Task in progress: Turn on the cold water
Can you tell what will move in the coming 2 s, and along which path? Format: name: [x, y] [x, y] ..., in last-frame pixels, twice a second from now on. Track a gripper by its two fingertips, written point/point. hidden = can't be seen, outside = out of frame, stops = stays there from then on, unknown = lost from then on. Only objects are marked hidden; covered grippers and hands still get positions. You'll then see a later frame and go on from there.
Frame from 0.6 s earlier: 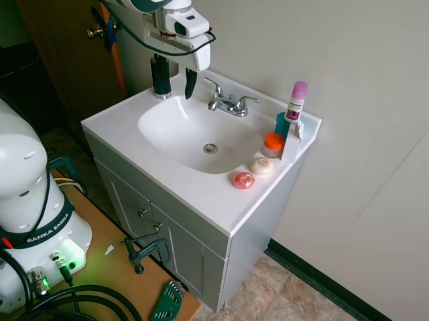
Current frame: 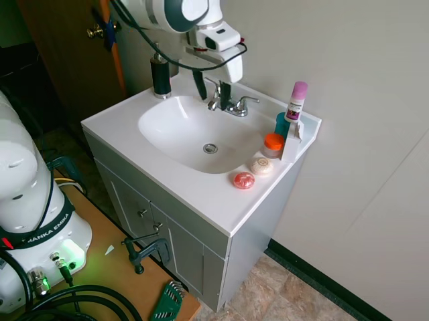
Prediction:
white robot gripper with black fingers: [204, 100]/[223, 110] [247, 95]/[264, 102] [257, 94]/[273, 101] [248, 101]/[263, 109] [238, 108]/[253, 117]

